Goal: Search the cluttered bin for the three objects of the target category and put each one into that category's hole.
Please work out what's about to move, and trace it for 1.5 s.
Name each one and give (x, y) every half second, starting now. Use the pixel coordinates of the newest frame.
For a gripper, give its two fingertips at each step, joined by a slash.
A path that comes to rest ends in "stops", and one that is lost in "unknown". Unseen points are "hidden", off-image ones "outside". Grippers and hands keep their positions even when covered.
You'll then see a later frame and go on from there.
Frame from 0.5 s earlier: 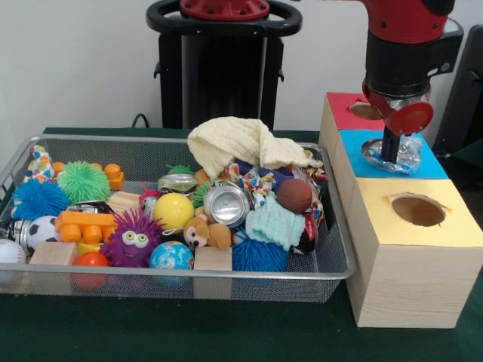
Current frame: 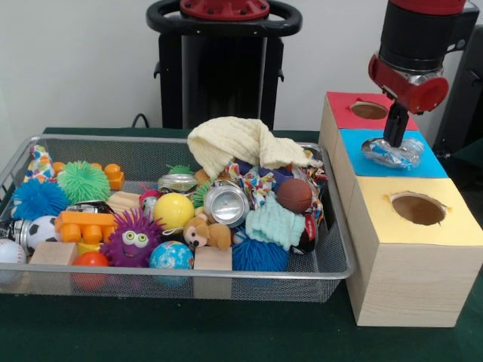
gripper: (383, 140)/(383, 140) (386, 136)/(386, 136) (395, 129)/(395, 129) (406, 90)/(406, 90)

